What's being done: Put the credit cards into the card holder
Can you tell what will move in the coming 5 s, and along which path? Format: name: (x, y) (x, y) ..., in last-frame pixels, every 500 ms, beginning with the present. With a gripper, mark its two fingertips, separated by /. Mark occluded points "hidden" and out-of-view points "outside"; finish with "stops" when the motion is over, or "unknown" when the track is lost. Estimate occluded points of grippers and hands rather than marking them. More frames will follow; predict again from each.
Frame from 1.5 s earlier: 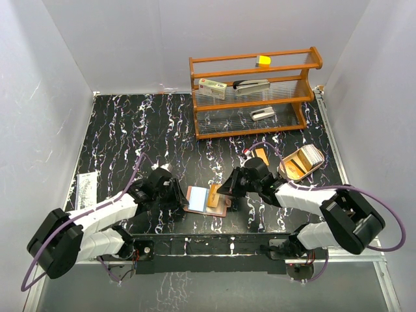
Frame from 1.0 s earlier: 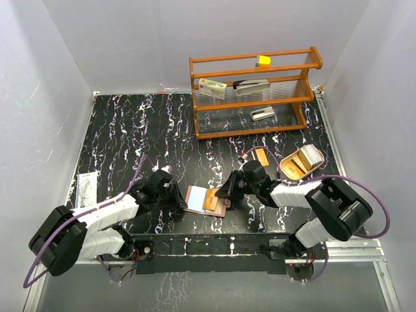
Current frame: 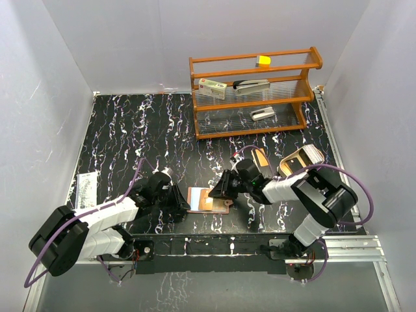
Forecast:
robot's left gripper: (187, 208)/(190, 207) (187, 208)/(190, 207) (187, 209)/(190, 208) (187, 209)/(190, 208) (182, 207)/(193, 203) (180, 199)/(198, 194) (177, 196)/(196, 194) (175, 196)/(195, 194) (171, 192)/(191, 192) stops
robot's right gripper: (209, 194)/(211, 195) (211, 192)/(217, 194) (204, 196)/(210, 197) (201, 195)/(207, 197) (206, 176)/(214, 175) (258, 143)/(268, 141) (292, 144)/(304, 140) (304, 152)/(316, 147) (312, 153)/(321, 149) stops

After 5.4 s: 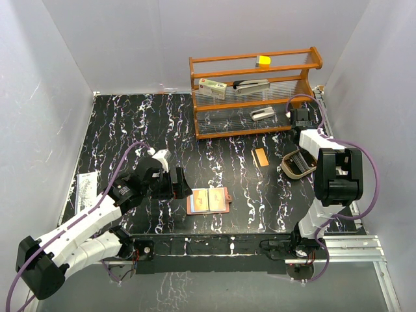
orange credit card: (260, 157) (260, 157) (260, 157) (260, 157) (260, 157) (258, 158) (251, 159) (245, 162) stops
orange credit card with black stripe: hidden hidden hidden hidden (282, 142) (271, 151) (262, 158) (256, 161) (236, 158) (216, 161) (212, 165)
robot's left gripper: (171, 192)/(192, 191) (172, 192)/(192, 191) (173, 192)/(193, 191) (173, 192)/(193, 191) (174, 195)/(193, 194) (175, 195)/(194, 194) (178, 196)/(194, 194) (188, 189)/(202, 186) (201, 174)/(212, 168) (210, 164)/(214, 159) (211, 164)/(211, 163)
robot's right gripper: (315, 149)/(318, 148) (315, 148)/(317, 147) (314, 143)/(316, 142) (303, 136)/(304, 136) (283, 131)/(285, 131) (275, 147)/(276, 147) (268, 154)/(270, 154) (263, 155)/(264, 155) (241, 151)/(242, 151) (222, 153)/(222, 153) (215, 158)/(216, 158)

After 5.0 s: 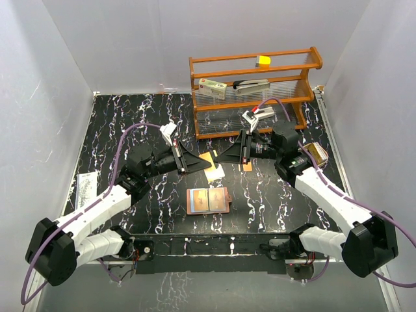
orange credit card: (245, 162) (245, 162) (245, 162) (244, 162) (235, 165) (230, 167) stops
orange credit card with black stripe: (212, 166) (214, 164) (258, 155) (258, 162) (250, 168) (244, 170) (242, 171) (241, 171) (240, 171) stops
robot's left gripper: (211, 164)/(211, 163) (206, 168)/(211, 166) (209, 161)/(215, 159) (216, 167)/(224, 165) (222, 165)/(230, 163) (222, 165)/(229, 162) stops
robot's right gripper: (215, 158)/(215, 159) (216, 156)/(216, 156) (260, 148)/(261, 148) (262, 160)/(263, 160) (250, 162)/(252, 162) (245, 166)/(246, 166) (243, 165)/(244, 166) (239, 163)/(240, 164) (241, 164)/(242, 165) (241, 165)/(242, 165) (240, 162)/(241, 162)

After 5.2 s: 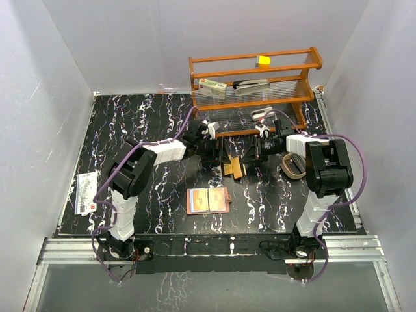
orange credit card: (227, 166) (226, 167) (224, 167) (219, 169) (211, 171) (212, 173) (212, 173) (211, 170) (208, 174) (202, 191) (202, 196)
orange credit card with black stripe: (238, 168) (235, 168) (231, 168) (226, 169) (222, 172) (223, 173) (226, 172) (229, 165) (231, 169) (224, 189) (224, 197)
robot's left gripper: (218, 164)/(229, 163) (217, 165)/(228, 163) (215, 165)/(226, 163) (213, 165)/(223, 164) (209, 167)/(216, 166) (206, 170)/(207, 170) (207, 170)/(208, 170) (207, 165)/(208, 164) (204, 171)/(205, 170) (197, 188)/(198, 188) (197, 192)/(198, 192)
robot's right gripper: (240, 162)/(241, 162) (237, 162)/(238, 163) (232, 162)/(233, 163) (227, 164)/(227, 164) (224, 165)/(225, 166) (226, 168)/(227, 169) (228, 168)/(228, 168) (232, 159)/(233, 159) (233, 165)/(234, 165) (225, 181)/(226, 182) (227, 191)/(228, 191)

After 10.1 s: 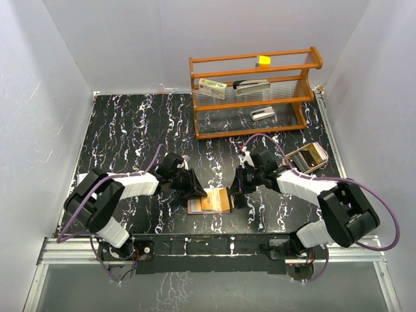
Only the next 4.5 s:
orange credit card with black stripe: (226, 199) (232, 195) (238, 193) (237, 195) (236, 196) (234, 197) stops
robot's left gripper: (202, 196)/(206, 194) (195, 194)/(204, 190) (198, 195)/(208, 191) (203, 196)/(213, 191) (208, 197)/(218, 192) (209, 195)/(219, 191) (208, 198)/(219, 193) (214, 200)/(224, 195) (207, 199)/(219, 195) (208, 202)/(219, 198)
robot's right gripper: (228, 193)/(229, 193) (232, 187)/(233, 187) (239, 188)/(241, 188) (237, 190)/(239, 190) (235, 190)/(236, 190) stops

